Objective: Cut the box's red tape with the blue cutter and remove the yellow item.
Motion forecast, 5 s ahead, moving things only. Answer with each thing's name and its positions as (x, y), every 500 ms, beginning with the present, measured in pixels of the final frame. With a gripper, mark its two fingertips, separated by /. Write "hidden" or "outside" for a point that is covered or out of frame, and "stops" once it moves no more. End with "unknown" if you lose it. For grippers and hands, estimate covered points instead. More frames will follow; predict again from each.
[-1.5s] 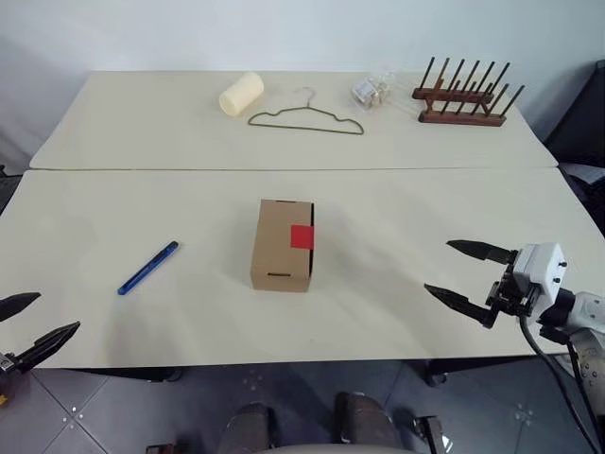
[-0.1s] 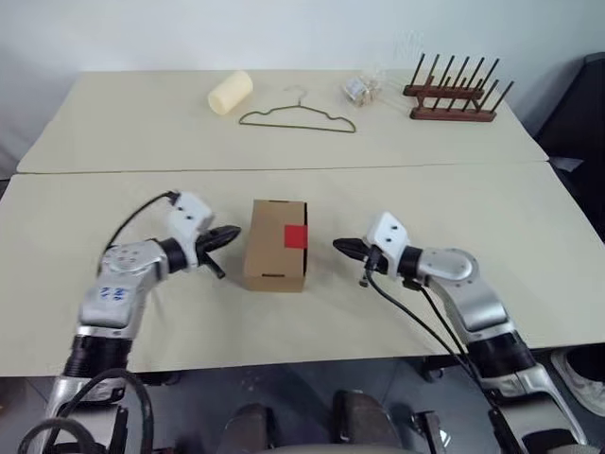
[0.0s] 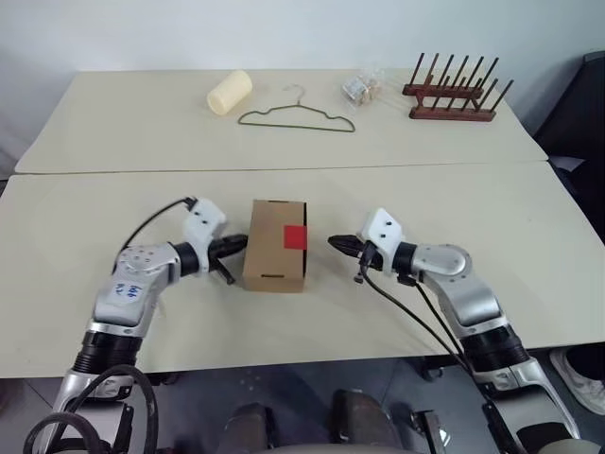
cardboard box with red tape: (275, 246) (308, 244) (341, 242) (344, 243) (346, 243) (344, 244) (342, 244) (346, 245) (351, 246) (361, 246) (361, 246)
blue cutter: hidden hidden (146, 268) (149, 266) (152, 265) (148, 268) (146, 270) (164, 273) (285, 300) (324, 312) (328, 317)
left gripper: (251, 237)/(251, 241) (275, 251)/(275, 254) (299, 265)/(299, 268) (112, 300)/(122, 320) (12, 316)/(20, 346) (74, 290)/(90, 314) (125, 270)/(142, 286) (153, 281)/(156, 287) (269, 296)/(268, 305) (308, 306)/(308, 315) (311, 312)/(311, 321)
right gripper: (328, 238)/(328, 241) (347, 220)/(347, 223) (366, 202)/(366, 205) (377, 212)/(377, 250) (382, 217)/(382, 277) (378, 219)/(376, 279) (375, 219)/(371, 278) (376, 219)/(371, 277) (388, 246)/(383, 298) (375, 305)/(375, 325) (361, 314)/(361, 318)

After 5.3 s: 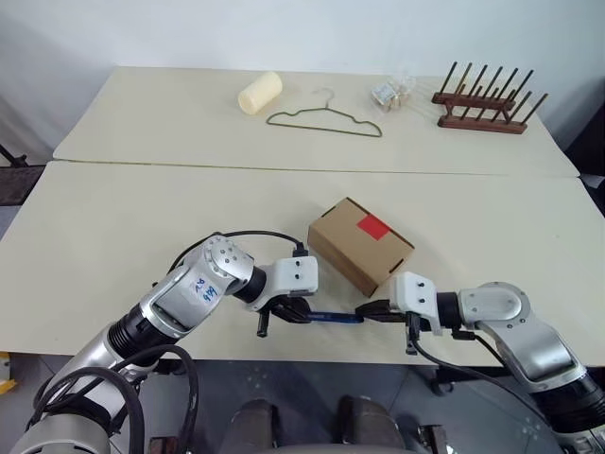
blue cutter: (327, 317) (327, 318) (327, 318) (328, 320) (328, 321) (328, 321) (334, 325) (345, 314) (353, 298) stops
left gripper: (310, 312)/(310, 321) (310, 313)/(310, 322) (311, 315)/(311, 323) (311, 316)/(311, 324) (311, 316)/(311, 324) (311, 316)/(311, 324) (316, 320)/(316, 328) (326, 307)/(324, 315) (336, 292)/(333, 300) (339, 288)/(337, 297) (339, 288)/(337, 297)
right gripper: (355, 309)/(356, 314) (348, 328)/(349, 331) (354, 321)/(354, 324) (356, 316)/(357, 320) (347, 322)/(348, 326) (331, 321)/(332, 324) (350, 300)/(351, 310) (388, 300)/(385, 313) (379, 299)/(377, 306) (358, 295)/(358, 298) (354, 296)/(353, 300)

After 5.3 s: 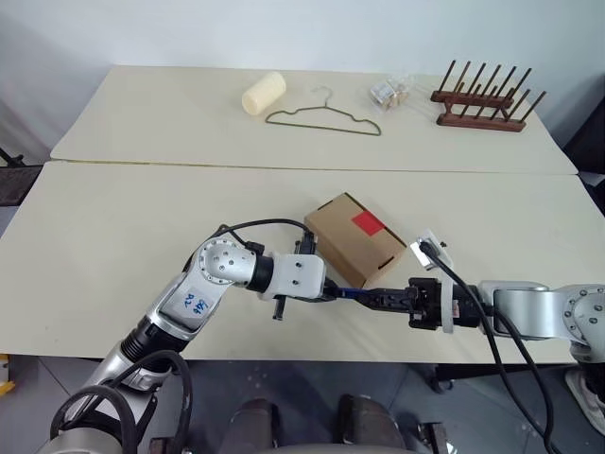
blue cutter: (355, 294) (355, 295) (355, 295) (360, 298) (378, 293) (385, 250) (392, 207) (400, 199) (398, 205) (401, 210) (406, 215)
left gripper: (339, 288)/(337, 297) (339, 289)/(337, 298) (339, 290)/(337, 298) (336, 278)/(335, 293) (325, 227)/(331, 264) (332, 224)/(335, 248) (338, 222)/(339, 231) (342, 223)/(342, 226) (342, 225)/(342, 228) stops
right gripper: (354, 295)/(354, 299) (354, 294)/(354, 298) (351, 292)/(351, 296) (360, 296)/(360, 300) (396, 292)/(396, 297) (399, 249)/(399, 254) (403, 206)/(402, 212) (408, 198)/(407, 203) (408, 204)/(407, 210) (411, 209)/(410, 215) (415, 215)/(414, 221)

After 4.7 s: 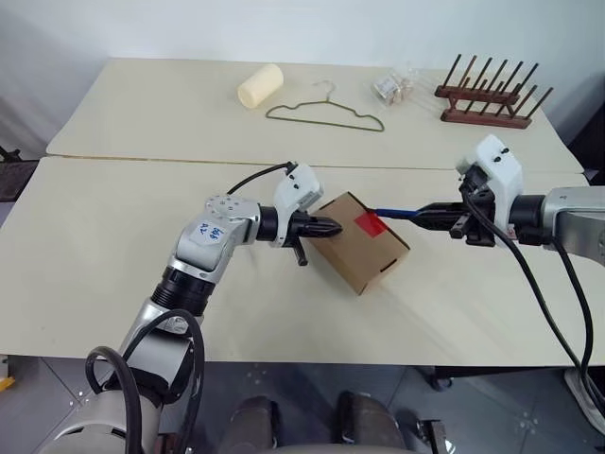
cardboard box with red tape: (357, 242) (358, 244) (359, 245) (358, 244) (354, 243) (350, 242) (348, 242) (347, 247) (327, 261) (323, 264) (323, 264)
blue cutter: (402, 215) (408, 216) (422, 228) (443, 230) (474, 223) (490, 223) (488, 228) (489, 229) (492, 230) (497, 232) (498, 233)
left gripper: (342, 227)/(342, 230) (343, 231)/(343, 234) (344, 231)/(344, 234) (337, 231)/(337, 234) (319, 229)/(319, 233) (299, 239)/(299, 243) (293, 257)/(293, 261) (301, 262)/(301, 265) (293, 266)/(293, 270) (275, 267)/(275, 270) (304, 264)/(304, 267)
right gripper: (411, 213)/(410, 219) (418, 216)/(416, 222) (434, 228)/(432, 234) (456, 232)/(453, 238) (484, 230)/(479, 236) (493, 215)/(485, 222) (439, 205)/(434, 212) (381, 238)/(381, 242) (361, 271)/(361, 275) (377, 273)/(376, 280) (373, 261)/(358, 271)

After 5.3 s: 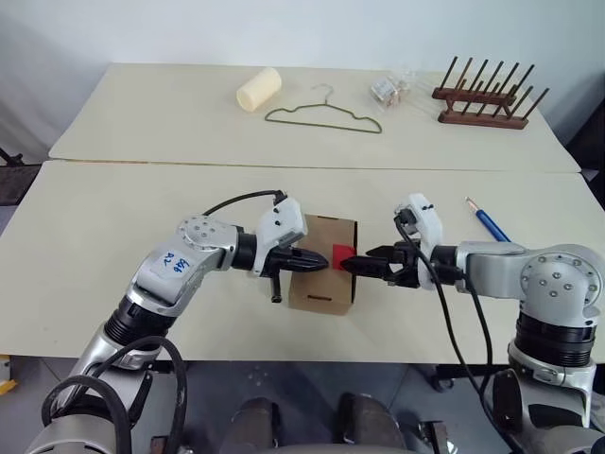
blue cutter: (498, 233) (498, 233) (498, 233) (494, 233) (488, 234) (491, 234) hidden hidden (481, 231) stops
right gripper: (366, 253)/(340, 264) (375, 248)/(348, 256) (385, 247)/(359, 256) (384, 246)/(356, 261) (390, 252)/(358, 268) (411, 269)/(381, 286) (436, 254)/(407, 268) (400, 260)/(383, 268) (369, 268)/(363, 270) (356, 271)/(356, 274) (345, 274)/(350, 277)

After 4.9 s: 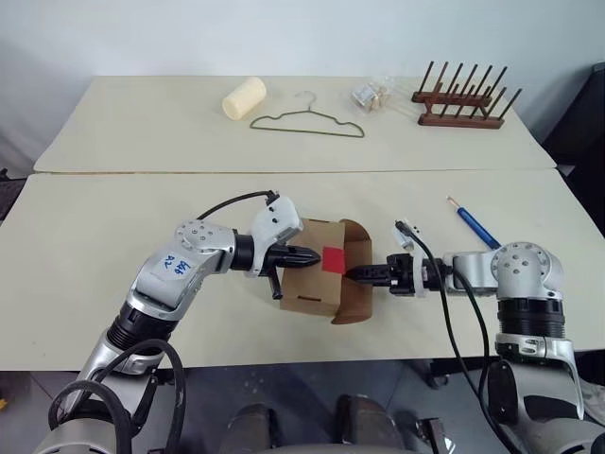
cardboard box with red tape: (325, 270) (325, 270) (393, 253) (444, 220) (444, 220) (445, 220) (446, 219) (457, 219) (453, 218) (448, 217) (444, 219)
blue cutter: (478, 229) (478, 229) (504, 234) (510, 239) (512, 240) (514, 241) (515, 242) (515, 242) (506, 237) stops
left gripper: (320, 257)/(320, 260) (321, 255)/(321, 258) (371, 247)/(371, 250) (402, 244)/(402, 247) (414, 240)/(414, 243) (430, 236)/(430, 239) (445, 231)/(445, 235) (429, 240)/(429, 244) (415, 239)/(415, 243) (422, 233)/(422, 237) (436, 224)/(436, 228)
right gripper: (345, 274)/(350, 277) (347, 275)/(350, 278) (415, 253)/(418, 256) (458, 203)/(461, 206) (456, 203)/(459, 205) (455, 201)/(458, 203) (455, 199)/(458, 201) (475, 200)/(477, 202) (470, 200)/(473, 202) (461, 201)/(464, 204) (452, 203)/(455, 206)

